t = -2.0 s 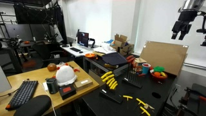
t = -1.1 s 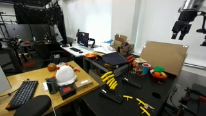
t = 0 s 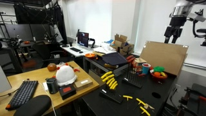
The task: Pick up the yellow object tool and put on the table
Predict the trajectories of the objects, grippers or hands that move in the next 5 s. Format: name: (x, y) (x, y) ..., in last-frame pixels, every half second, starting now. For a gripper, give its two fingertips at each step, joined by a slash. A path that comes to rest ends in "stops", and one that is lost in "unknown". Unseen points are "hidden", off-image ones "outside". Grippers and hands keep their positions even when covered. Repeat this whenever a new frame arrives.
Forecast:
gripper: (172, 43)/(166, 43) (155, 46)/(148, 46) (143, 52)/(137, 52) (136, 56)/(130, 57) (131, 57)/(126, 60) (132, 52)/(126, 56) (132, 56)/(127, 61) (130, 64)/(126, 70) (128, 69)/(124, 75) stops

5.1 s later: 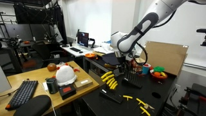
gripper: (128, 69)/(124, 75) (128, 72)/(124, 78) (127, 77)/(124, 83) (126, 80)/(123, 86) (123, 83)/(119, 89) (124, 85)/(120, 92) (126, 86)/(121, 92) (127, 86)/(122, 92) (128, 89)/(122, 95) stops

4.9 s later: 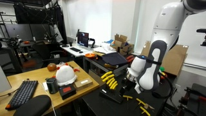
gripper: (128, 90)/(122, 95) (127, 91)/(120, 95) (125, 88)/(119, 92) (124, 86)/(118, 90) (122, 86)/(116, 90) (120, 85)/(114, 91) (119, 85)/(114, 92) (117, 85)/(113, 94) (113, 84)/(110, 94) (114, 81)/(111, 90) (119, 78)/(115, 86)

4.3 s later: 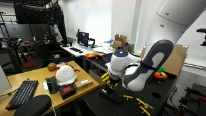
gripper: (113, 82)/(110, 92) (117, 79)/(113, 87) (123, 79)/(117, 86) (123, 81)/(115, 87) (123, 82)/(115, 86) (123, 83)/(114, 86) (124, 83)/(114, 85) (124, 84)/(114, 86) (125, 85)/(115, 86) stops

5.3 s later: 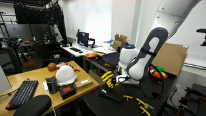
gripper: (125, 87)/(114, 86) (125, 87)/(114, 86) (125, 89)/(114, 88) (124, 90)/(113, 88) (124, 89)/(113, 88) (123, 90)/(112, 89) (122, 91)/(111, 89) (122, 90)/(111, 89) (121, 90)/(110, 88) (121, 88)/(110, 86) (121, 88)/(110, 86)

